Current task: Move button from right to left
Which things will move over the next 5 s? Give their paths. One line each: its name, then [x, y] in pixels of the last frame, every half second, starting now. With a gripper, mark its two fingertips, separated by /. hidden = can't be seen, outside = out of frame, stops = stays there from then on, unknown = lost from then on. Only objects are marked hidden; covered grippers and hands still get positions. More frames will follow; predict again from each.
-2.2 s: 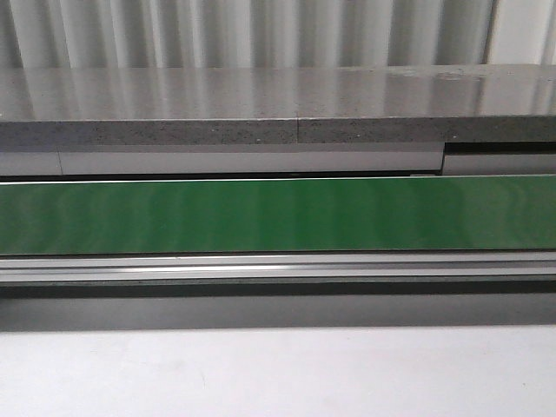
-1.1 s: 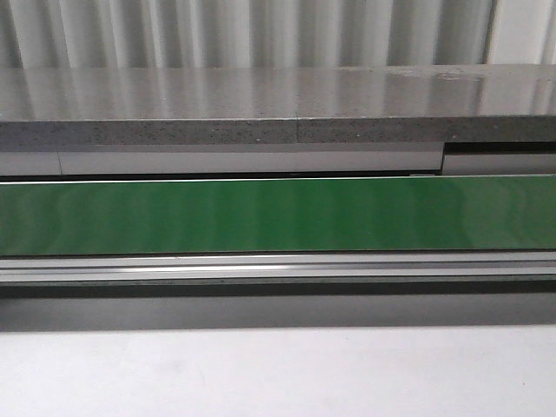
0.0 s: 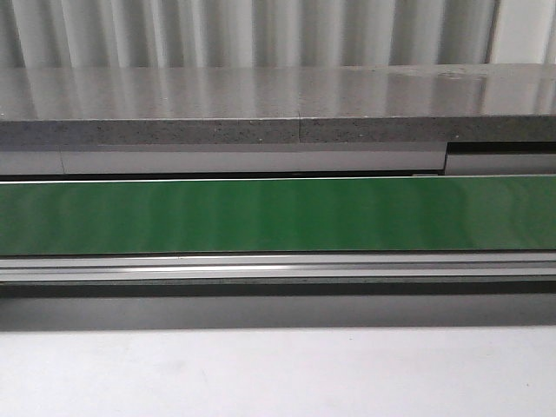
yellow push button with blue base: hidden hidden hidden hidden hidden hidden hidden [554, 182] [547, 187] [534, 194] [507, 196]

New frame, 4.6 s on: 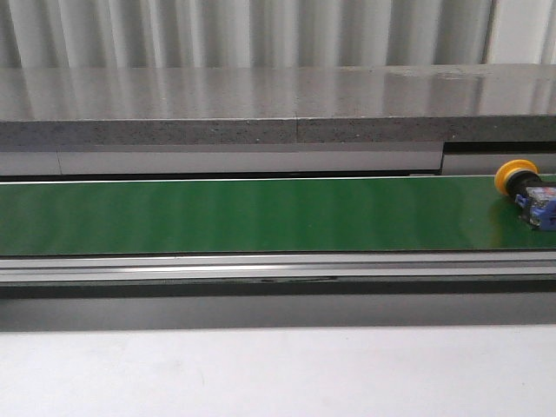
yellow push button with blue base: [532, 195] [501, 196] [470, 197] [437, 197] [405, 198] [372, 198] [340, 198] [309, 199] [275, 200] [242, 201] [206, 164]
robot's left gripper: outside outside outside outside outside outside outside [94, 106]/[164, 105] [213, 146]/[281, 140] [210, 202]/[274, 203] [205, 202]/[237, 205]

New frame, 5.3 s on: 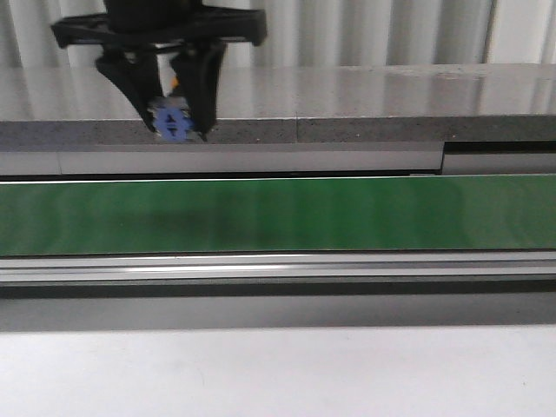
yellow push button with blue base: [179, 108] [26, 75] hidden hidden hidden hidden hidden hidden hidden hidden hidden
robot's left gripper: [155, 121]/[188, 123] outside/[32, 93] outside outside outside outside outside outside outside outside outside

